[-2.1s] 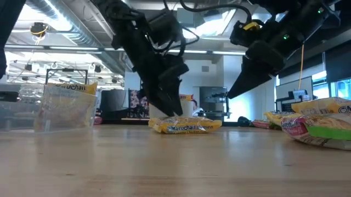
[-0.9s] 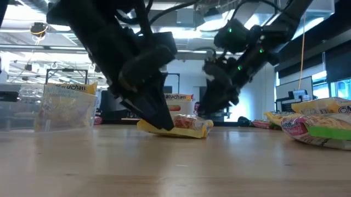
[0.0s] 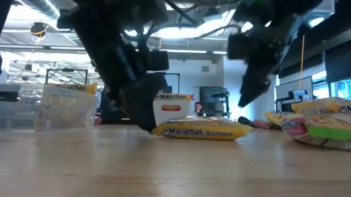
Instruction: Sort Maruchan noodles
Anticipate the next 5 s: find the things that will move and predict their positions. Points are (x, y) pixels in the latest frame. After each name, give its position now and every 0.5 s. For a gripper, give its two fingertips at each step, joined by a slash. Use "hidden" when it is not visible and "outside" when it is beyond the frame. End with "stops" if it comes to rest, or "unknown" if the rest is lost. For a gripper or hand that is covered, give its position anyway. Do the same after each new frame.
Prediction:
yellow Maruchan ramen packet: (202, 128) (205, 128) (205, 128) (207, 128) (209, 127) (208, 122) (205, 104) (210, 96) (207, 82) (200, 72) (200, 73)
robot's left gripper: (147, 129)/(154, 134) (148, 124)/(154, 128) (155, 114)/(155, 119) (159, 131)/(160, 135) (170, 137)/(172, 140) (174, 136)/(175, 139) (179, 129)/(182, 132) (158, 94)/(159, 93) (171, 44)/(173, 30) (185, 58)/(189, 34) (182, 82)/(187, 65)
robot's right gripper: (240, 94)/(239, 105) (232, 76)/(235, 94) (229, 91)/(240, 114) (223, 115)/(238, 137) (202, 115)/(218, 137) (196, 107)/(209, 130) (186, 87)/(194, 109) (194, 86)/(195, 93) (194, 74)/(193, 80) (189, 63)/(187, 70) (189, 63)/(187, 70)

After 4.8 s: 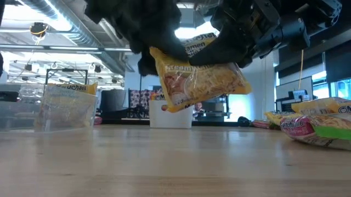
yellow Maruchan ramen packet: (200, 72) (200, 73) (156, 59) (66, 55) (54, 76) (57, 87) (61, 99) (60, 102) (58, 103) stops
robot's left gripper: (181, 81)/(187, 61) (183, 78)/(185, 68) (143, 59)/(143, 51) (58, 51)/(57, 47) (46, 69)/(42, 67) (53, 90)/(48, 89) (58, 95)/(53, 94) (58, 98)/(53, 98) (65, 87)/(63, 87) (72, 85)/(70, 86) (111, 55)/(112, 50)
robot's right gripper: (189, 63)/(187, 69) (188, 63)/(186, 70) (229, 26)/(216, 47) (223, 52)/(216, 65) (217, 60)/(212, 73) (219, 58)/(213, 72) (218, 57)/(212, 72) (220, 56)/(213, 71) (221, 55)/(214, 71) (221, 55)/(214, 71) (223, 58)/(217, 74)

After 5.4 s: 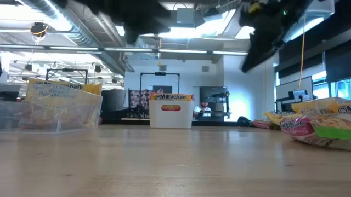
yellow Maruchan ramen packet: (326, 107) (326, 107) (326, 107) (312, 111) (289, 118) (278, 121) (253, 123) (229, 125) (216, 127) (211, 127) (211, 127)
robot's left gripper: (171, 31)/(171, 17) (180, 102)/(182, 97) (184, 96)/(186, 90) (185, 94)/(187, 87) (185, 94)/(187, 88) (185, 94)/(187, 88) (184, 95)/(186, 87) (181, 92)/(182, 83) (189, 83)/(193, 75) (196, 105)/(201, 102) (203, 136)/(211, 138)
robot's right gripper: (240, 69)/(243, 71) (315, 89)/(315, 89) outside outside (332, 90)/(332, 90) (277, 103)/(277, 103) (254, 122)/(254, 122) (212, 118)/(212, 118) (225, 90)/(226, 92) (213, 110)/(218, 129) (216, 113)/(221, 134)

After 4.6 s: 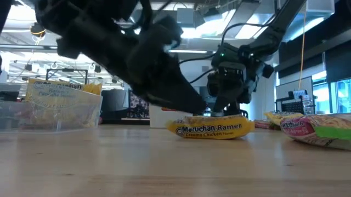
yellow Maruchan ramen packet: (211, 127) (211, 127) (212, 118) (209, 111) (206, 101) (202, 91) (198, 76) (192, 60) (191, 43) (196, 23) (199, 8)
robot's left gripper: (200, 112)/(206, 110) (203, 136)/(211, 138) (204, 135)/(211, 138) (181, 118)/(185, 117) (173, 47)/(177, 31) (190, 78)/(198, 59) (192, 80)/(197, 69) (183, 65)/(185, 57) (189, 34)/(192, 26) (195, 14)/(199, 6) (197, 5)/outside
robot's right gripper: (214, 113)/(219, 133) (217, 112)/(221, 135) (208, 102)/(211, 124) (210, 105)/(209, 112) (212, 102)/(210, 106) (205, 90)/(203, 94) (196, 74)/(194, 80) (264, 54)/(250, 67) (243, 39)/(230, 59) (225, 0)/(213, 23) outside/(203, 15)

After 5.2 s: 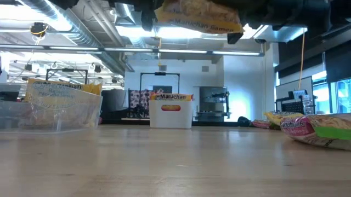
yellow Maruchan ramen packet: (199, 3) (201, 16) (202, 25) (203, 27) (194, 29) (147, 29) (99, 29) (60, 34) (58, 59) (56, 85) (53, 101)
robot's left gripper: (198, 3)/outside outside outside (204, 16)/outside (199, 44)/(204, 31) (188, 34)/(190, 27) (116, 9)/(115, 2) (61, 44)/(58, 41) (56, 83)/(50, 82) (57, 100)/(51, 99) (70, 97)/(62, 96)
robot's right gripper: outside/(200, 9) (205, 17)/(202, 24) (204, 30)/(202, 35) (205, 34)/(203, 39) (205, 33)/(203, 39) (215, 11)/(207, 26) (234, 5)/(220, 24) (230, 13)/(218, 30) stops

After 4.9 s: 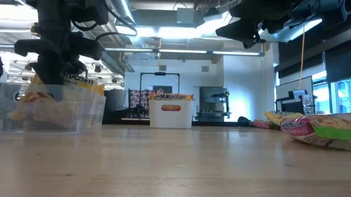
yellow Maruchan ramen packet: (288, 120) (288, 120) (288, 120) (288, 120) (288, 120) (288, 120) (284, 121) (266, 124) (239, 126) (210, 128) (208, 128)
robot's left gripper: (68, 101)/(60, 101) (60, 92)/(51, 90) (69, 92)/(61, 94) (105, 61)/(102, 57) (182, 46)/(182, 33) (187, 83)/(189, 74) (188, 82)/(189, 72) (188, 81)/(189, 72) (189, 80)/(190, 70) (189, 79)/(191, 69) (177, 93)/(180, 80)
robot's right gripper: (229, 14)/(218, 32) (229, 14)/(218, 32) (229, 14)/(218, 32) (225, 17)/(217, 34) (239, 71)/(243, 70) (275, 104)/(276, 104) (288, 120)/(288, 120) (272, 123)/(272, 123) (239, 122)/(239, 122) (207, 119)/(207, 119) (244, 82)/(244, 83)

